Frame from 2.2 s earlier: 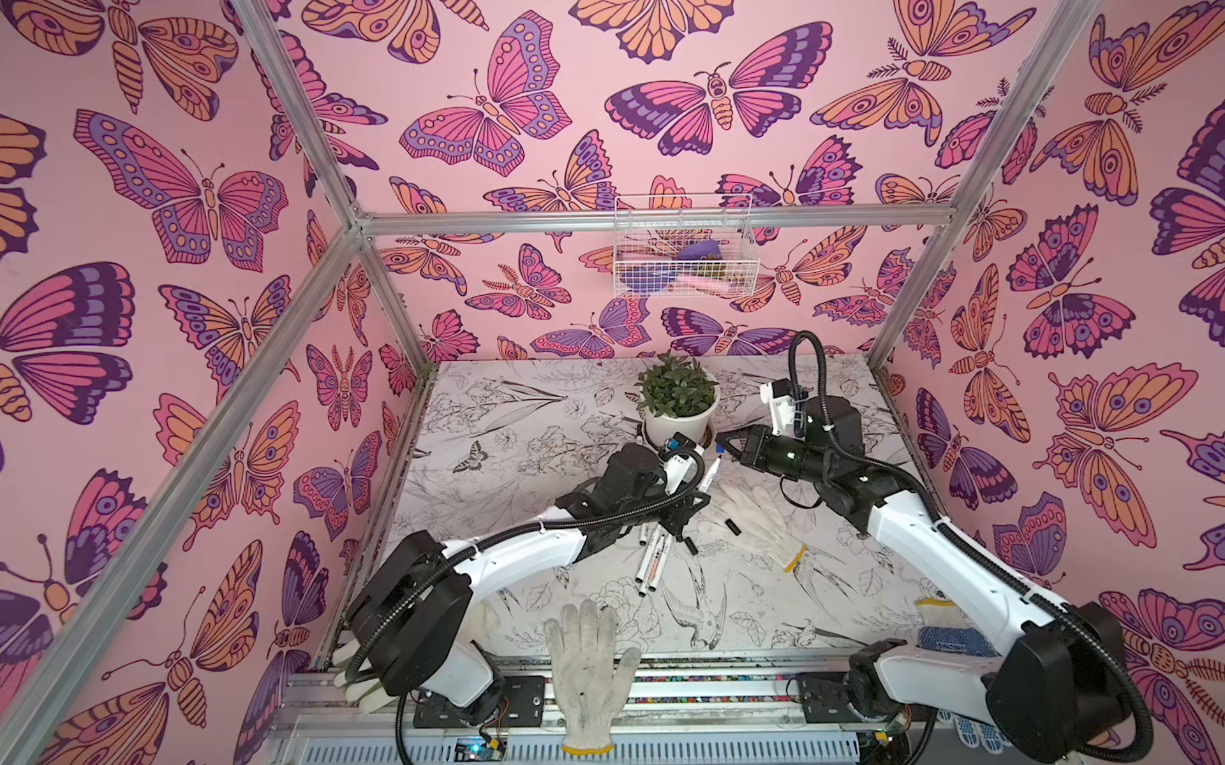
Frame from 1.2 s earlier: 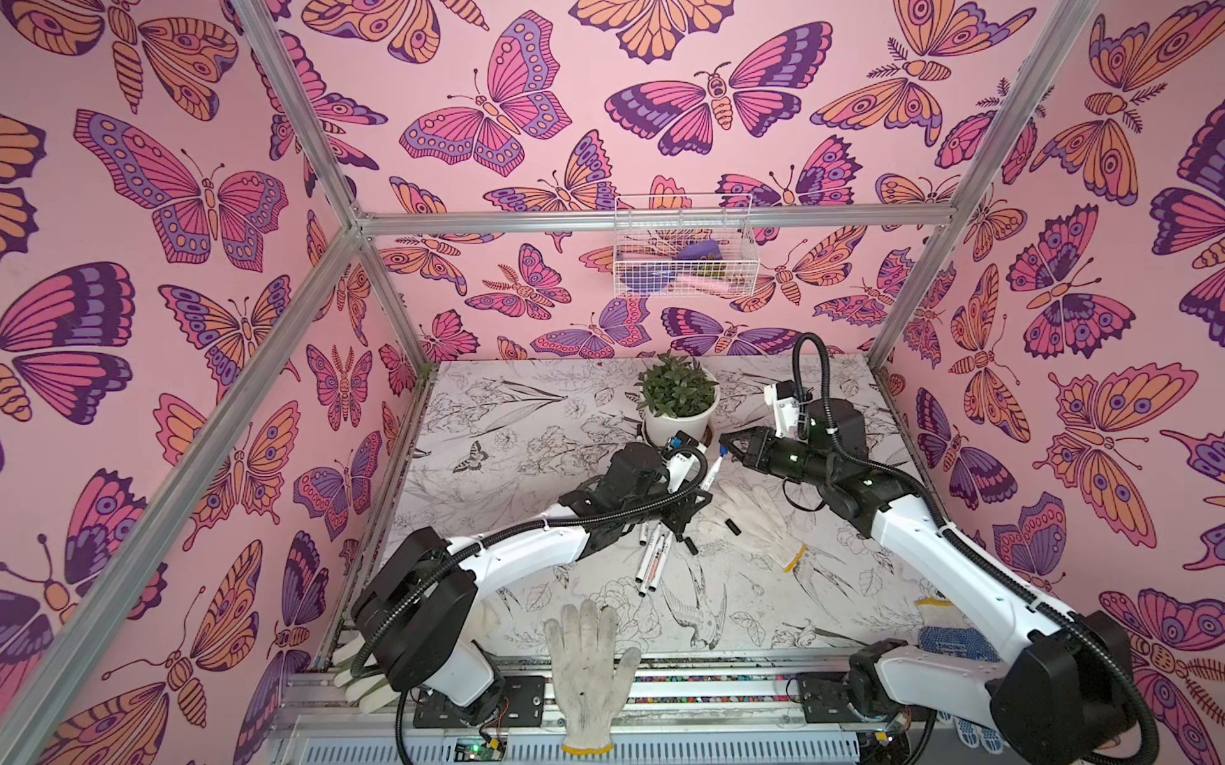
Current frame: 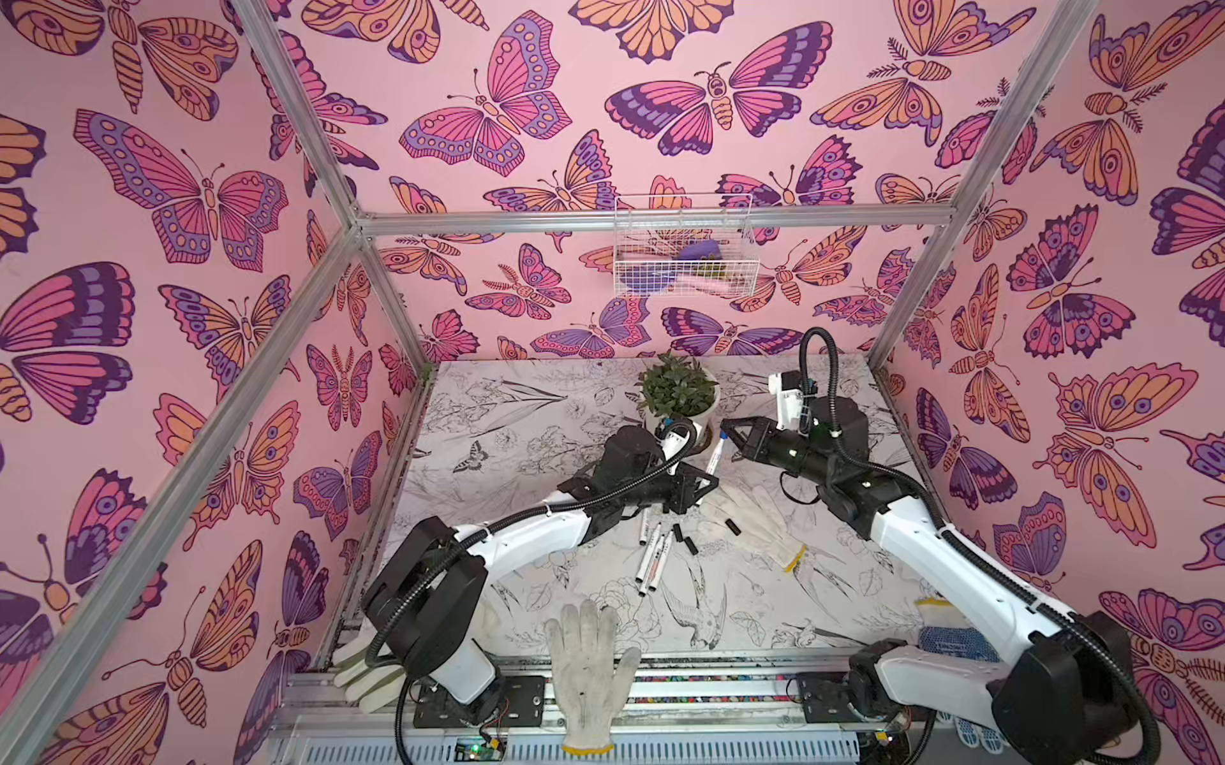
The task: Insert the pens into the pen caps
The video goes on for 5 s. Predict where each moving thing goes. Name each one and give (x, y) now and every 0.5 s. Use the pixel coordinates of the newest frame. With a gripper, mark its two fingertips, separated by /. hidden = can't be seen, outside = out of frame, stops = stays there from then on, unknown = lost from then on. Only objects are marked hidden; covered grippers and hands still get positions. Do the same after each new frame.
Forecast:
blue pen cap: (723, 434) (725, 434) (725, 438) (724, 443) (722, 451) (716, 456) (710, 459) (709, 461) (718, 461) (732, 455) (738, 446)
right gripper: (722, 425)/(725, 434) (722, 425)/(727, 434) (725, 428)/(729, 438) (726, 434)/(728, 443) (722, 444)/(725, 451) (716, 448)/(720, 456) (710, 451)/(714, 459) (709, 453)/(713, 461) (715, 453)/(719, 462) (723, 448)/(726, 459) (725, 437)/(730, 450)

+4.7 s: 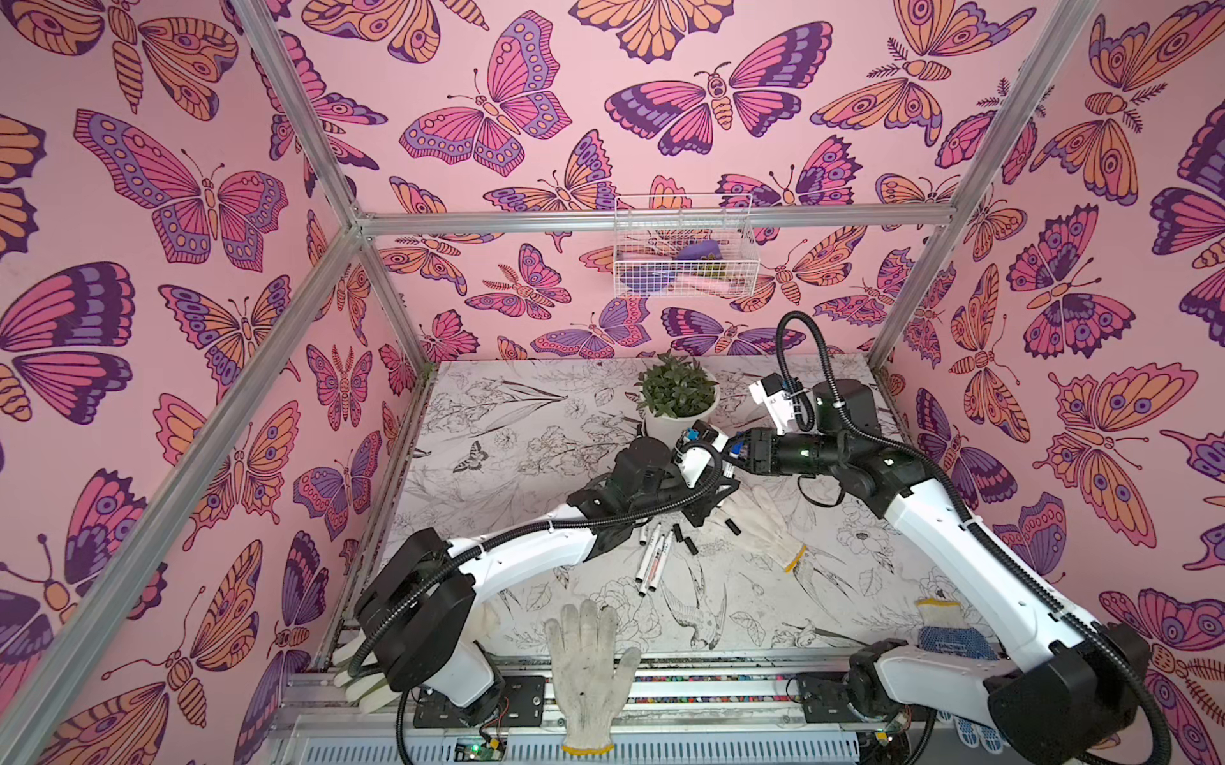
white marker pen: (723, 476) (727, 474) (727, 477) (725, 479) (719, 482) (712, 485) (680, 485) (644, 460) stops
blue pen cap: (735, 449) (741, 444) (742, 445) (740, 448) (735, 452) (726, 455) (688, 458) (648, 435) stops
left gripper: (737, 486)/(725, 478) (737, 488)/(725, 480) (736, 490)/(724, 483) (732, 493)/(721, 486) (727, 496)/(715, 488) (720, 500)/(708, 493) (688, 499)/(678, 490) (644, 472)/(641, 456) (641, 467)/(637, 451) (664, 511)/(647, 507) (656, 520)/(639, 518)
right gripper: (723, 442)/(727, 453) (725, 434)/(731, 448) (728, 436)/(734, 448) (727, 439)/(732, 450) (723, 442)/(727, 456) (726, 436)/(730, 448) (737, 406)/(739, 413) (740, 417)/(742, 424) (741, 421)/(743, 428) (737, 430)/(739, 436) (737, 432)/(739, 438)

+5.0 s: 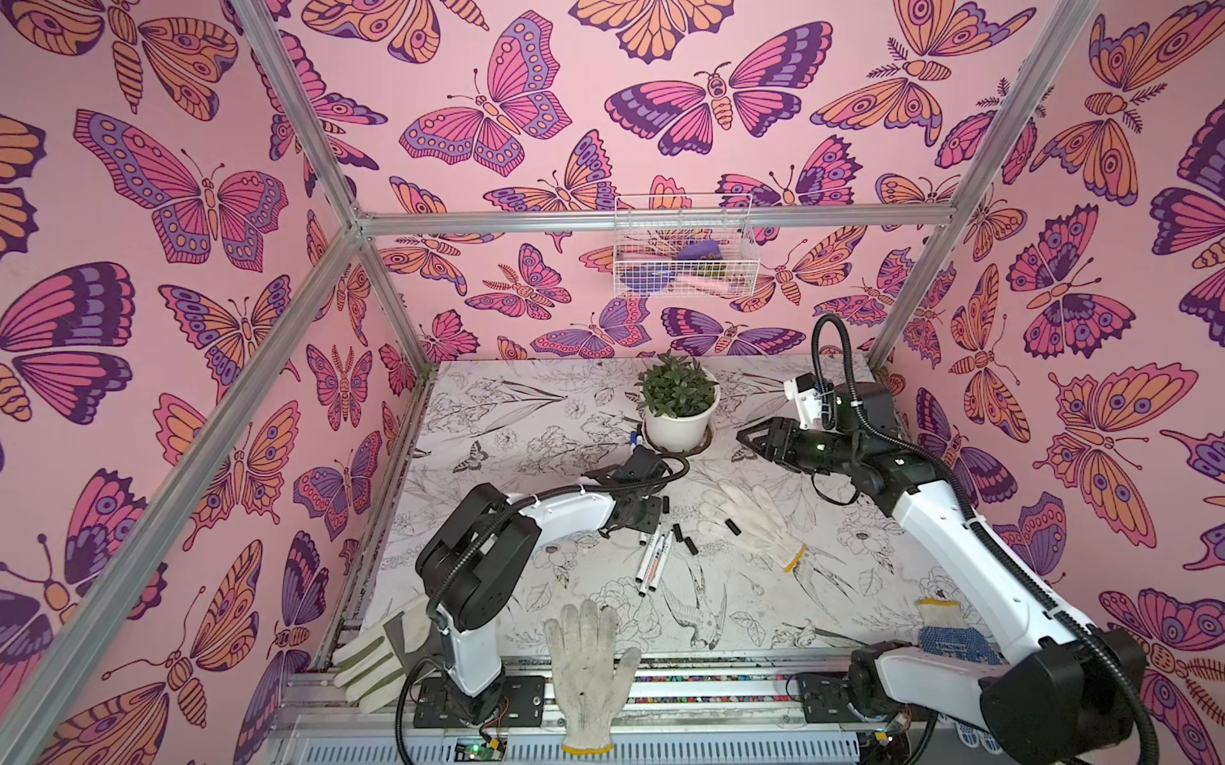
white marker pen: (645, 514) (645, 514) (647, 499) (689, 465) (697, 476) (701, 476) (699, 478) hidden hidden hidden hidden
left gripper: (656, 520)/(639, 518) (651, 524)/(639, 522) (656, 511)/(645, 507) (691, 482)/(681, 474) (708, 492)/(697, 484) (712, 493)/(701, 486) (710, 492)/(699, 484) (626, 493)/(618, 488) stops
right gripper: (737, 432)/(739, 438) (739, 434)/(739, 442) (716, 453)/(718, 459) (697, 457)/(699, 465) (699, 461)/(701, 469) (701, 459)/(702, 469) (702, 457)/(704, 469) (683, 499)/(687, 507) (678, 534)/(691, 551) (678, 534)/(694, 551) (701, 523)/(713, 531)

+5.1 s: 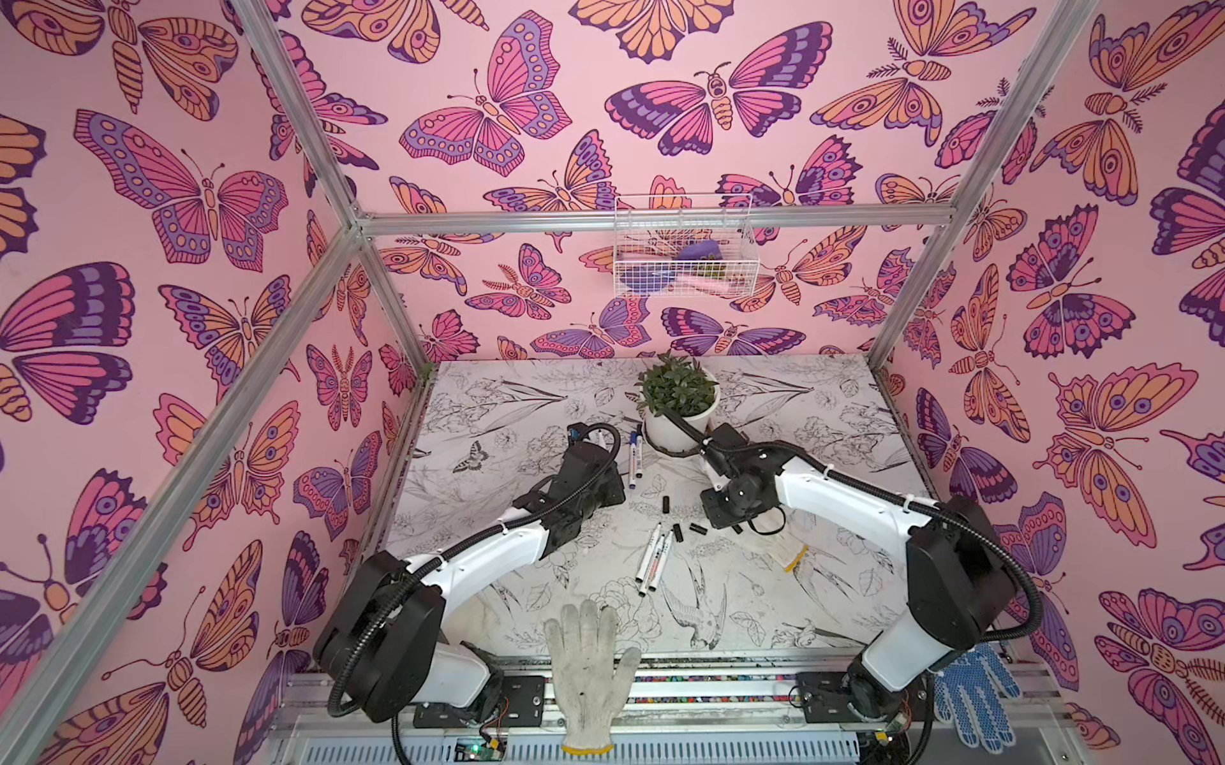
black pen cap: (664, 505) (664, 505) (664, 505) (664, 505) (664, 505) (664, 505) hidden hidden (689, 451) (693, 449) (698, 446)
left gripper: (622, 495)/(614, 490) (622, 495)/(614, 490) (620, 497)/(612, 492) (620, 497)/(612, 492) (620, 497)/(612, 492) (618, 497)/(611, 492) (618, 497)/(611, 492) (618, 497)/(611, 492) (659, 499)/(648, 492) (683, 500)/(671, 492) (691, 501)/(680, 493)
right gripper: (706, 520)/(718, 526) (691, 543)/(697, 551) (693, 535)/(699, 543) (678, 509)/(685, 516) (672, 495)/(678, 503) (660, 503)/(670, 511) (656, 509)/(668, 513) (656, 513)/(666, 516) (676, 468)/(682, 475) (690, 443)/(694, 452) (696, 437)/(700, 448)

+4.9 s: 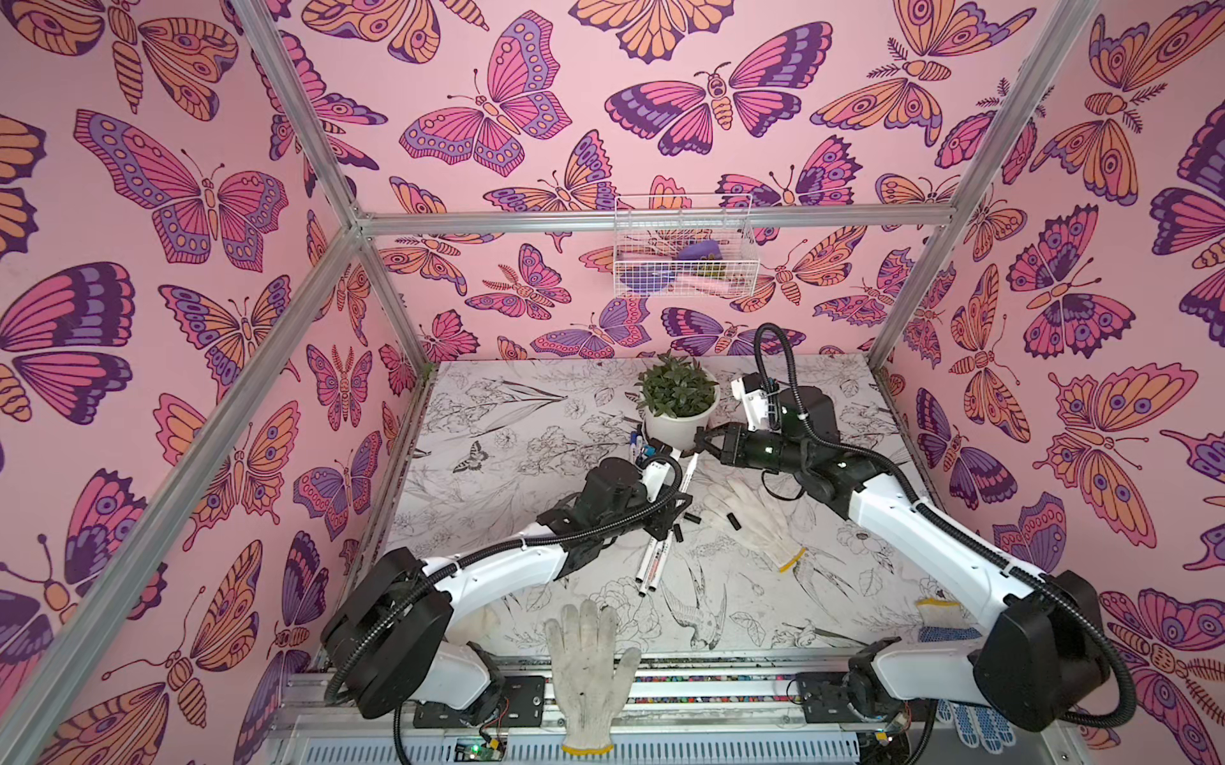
white marker pen: (685, 480) (685, 481) (691, 469) (697, 457) (699, 453) (706, 463) stops
black pen cap: (699, 446) (697, 447) (701, 435) (704, 423) (701, 419) (706, 428) (708, 435) (711, 439) (717, 440) stops
left gripper: (691, 501)/(680, 493) (691, 501)/(680, 493) (699, 487)/(688, 480) (706, 472)/(695, 467) (710, 467)/(697, 461) (718, 478)/(704, 472) (721, 485)/(707, 479) stops

